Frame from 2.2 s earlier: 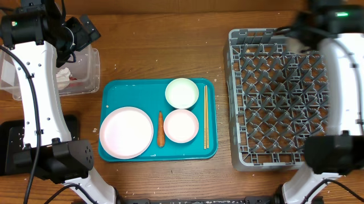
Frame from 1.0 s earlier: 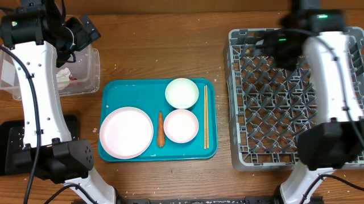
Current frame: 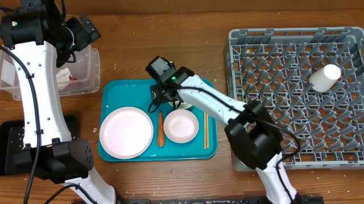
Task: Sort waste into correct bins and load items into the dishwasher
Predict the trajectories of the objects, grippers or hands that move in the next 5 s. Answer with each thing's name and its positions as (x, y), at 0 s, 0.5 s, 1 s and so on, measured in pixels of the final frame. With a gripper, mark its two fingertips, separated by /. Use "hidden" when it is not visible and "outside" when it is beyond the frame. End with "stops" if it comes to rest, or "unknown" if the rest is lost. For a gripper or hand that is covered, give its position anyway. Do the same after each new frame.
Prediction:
pale green-white bowl: (182, 93) (183, 94) (197, 79) (266, 44) (268, 46) (269, 47) (272, 49) (278, 53) (283, 63) (284, 66) (284, 66)
robot's right gripper: (159, 97)/(179, 93) (171, 97)/(174, 96) (187, 74)/(187, 74) (257, 33)/(257, 33) (258, 40)/(258, 40) (280, 39)/(280, 39) (276, 43)/(276, 43) (284, 46)/(284, 48) (302, 48)/(308, 64) (268, 50)/(289, 61) (176, 101)/(192, 99)

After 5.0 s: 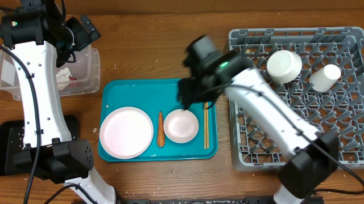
pink bowl: (181, 126) (181, 126) (181, 126) (198, 117) (237, 93) (276, 70) (290, 74) (283, 81) (277, 86) (278, 87) (285, 92)
robot's right gripper: (176, 101)/(192, 99) (159, 121)/(173, 120) (163, 117)/(176, 117) (170, 117)/(174, 117) (181, 106)/(181, 106) (268, 59)/(268, 59) (291, 71)/(291, 71) (281, 79)/(281, 79) (280, 81)/(280, 81) (280, 83)/(280, 83) (297, 85)/(298, 87)

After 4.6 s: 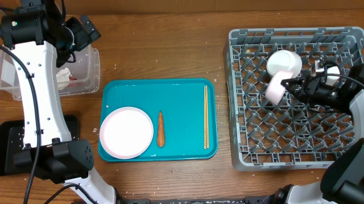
pink bowl: (278, 87) (287, 93) (287, 104) stops
robot's right gripper: (281, 83)/(281, 83) (303, 85)/(307, 90) (315, 86)/(326, 98) (235, 73)/(258, 78) (189, 95)/(217, 95) (189, 110)/(207, 109) (187, 110)/(205, 109) (187, 111)/(204, 110) (189, 114)/(206, 113) (191, 114)/(204, 113) (200, 115)/(203, 115)

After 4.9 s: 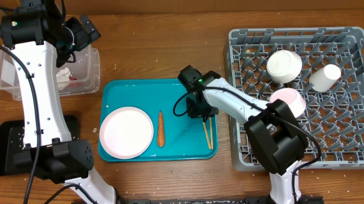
wooden chopstick: (202, 118) (222, 91) (253, 65) (251, 67) hidden hidden hidden hidden hidden hidden hidden
wooden chopstick: (210, 117) (210, 117) (210, 117) (210, 117) (210, 117) (210, 117) (210, 117) (209, 117) (203, 118) (202, 114) (241, 72)
robot's right gripper: (197, 115)/(203, 115) (200, 101)/(200, 101) (254, 59)/(255, 59) (244, 67)/(253, 68) (236, 75)/(247, 76) (195, 87)/(220, 85) (193, 107)/(214, 106) (191, 108)/(211, 108) (199, 113)/(204, 113) (202, 115)/(202, 115) (242, 60)/(242, 60)

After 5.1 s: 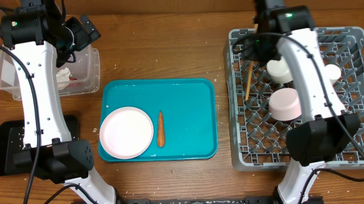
wooden chopstick: (251, 62) (244, 84) hidden hidden hidden hidden hidden hidden hidden hidden hidden
robot's left gripper: (71, 54)/(96, 34) (71, 54)/(96, 34) (71, 54)/(96, 34) (71, 54)/(96, 34) (71, 54)/(96, 34) (71, 54)/(96, 34) (76, 55)/(99, 34) (139, 81)/(164, 71) (164, 113)/(190, 111) (159, 126)/(183, 123) (157, 132)/(181, 129)
robot's right gripper: (253, 57)/(253, 57) (247, 67)/(253, 67) (229, 66)/(249, 71) (168, 91)/(195, 89) (173, 98)/(201, 95) (276, 44)/(307, 58) (318, 47)/(344, 68) stops

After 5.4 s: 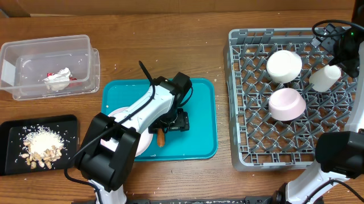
orange carrot: (161, 130) (162, 129) (169, 127) (145, 109) (121, 91) (64, 99) (42, 119) (55, 132) stops
robot's left gripper: (157, 132)/(180, 130) (158, 134)/(179, 132) (164, 131)/(177, 131) (169, 133)/(172, 133) (145, 99)/(148, 98) (53, 103)/(55, 100) (44, 121)/(45, 118) (51, 134)/(55, 123) (41, 115)/(46, 103) (63, 80)/(84, 60) (57, 79)/(80, 61)
robot's right gripper: (317, 47)/(343, 68) (317, 47)/(343, 68) (317, 47)/(343, 68) (317, 47)/(343, 68) (317, 47)/(343, 68) (317, 47)/(343, 68) (317, 47)/(343, 68) (317, 47)/(343, 68) (317, 47)/(343, 68) (317, 47)/(343, 68) (294, 42)/(316, 64)

